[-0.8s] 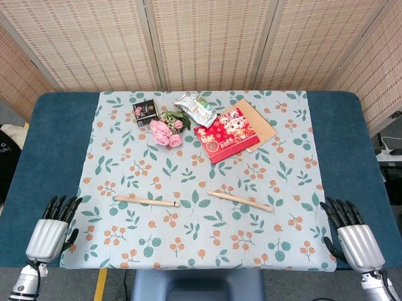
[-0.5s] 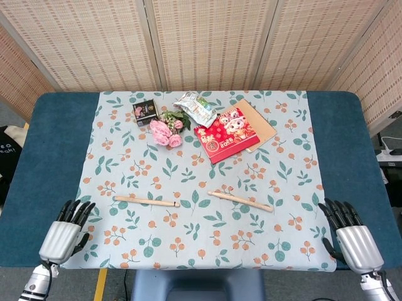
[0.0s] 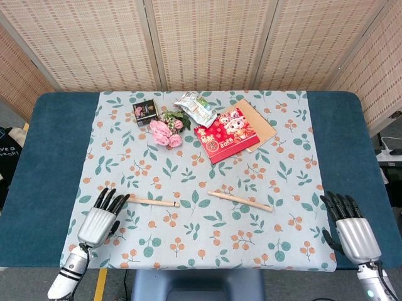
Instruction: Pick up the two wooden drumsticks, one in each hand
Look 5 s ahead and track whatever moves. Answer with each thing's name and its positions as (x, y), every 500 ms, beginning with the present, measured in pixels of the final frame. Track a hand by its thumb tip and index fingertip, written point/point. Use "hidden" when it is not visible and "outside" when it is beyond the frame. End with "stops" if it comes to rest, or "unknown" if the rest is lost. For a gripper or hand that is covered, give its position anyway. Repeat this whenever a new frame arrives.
wooden drumstick: (147, 201) (147, 201) (147, 200) (146, 201) (145, 201) (146, 200) (143, 200) (139, 199) (137, 199) stops
left robot hand: (118, 221)/(129, 194) (127, 215)/(136, 194) (132, 211)/(140, 193) (133, 208)/(138, 194) (133, 205)/(137, 194) (133, 204)/(137, 193) (130, 203)/(134, 193) (126, 203)/(130, 192) (124, 202)/(128, 192) stops
right robot hand: (324, 230)/(320, 196) (325, 231)/(321, 196) (325, 232)/(321, 197) (325, 232)/(320, 197) (322, 231)/(317, 197) (300, 222)/(294, 196) (270, 210)/(266, 192) (252, 204)/(250, 190) (247, 205)/(245, 193) stops

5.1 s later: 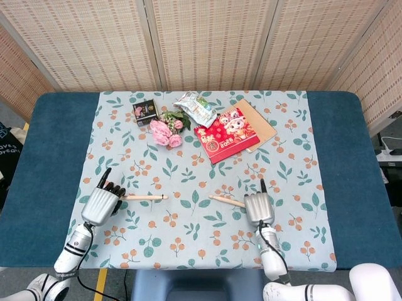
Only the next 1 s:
wooden drumstick: (134, 198) (133, 180) (158, 183)
wooden drumstick: (241, 204) (227, 201) (200, 196)
left robot hand: (121, 201)/(124, 191) (121, 186)/(122, 177) (144, 188)/(146, 179)
right robot hand: (247, 206)/(246, 195) (239, 208)/(236, 194) (213, 203)/(210, 189)

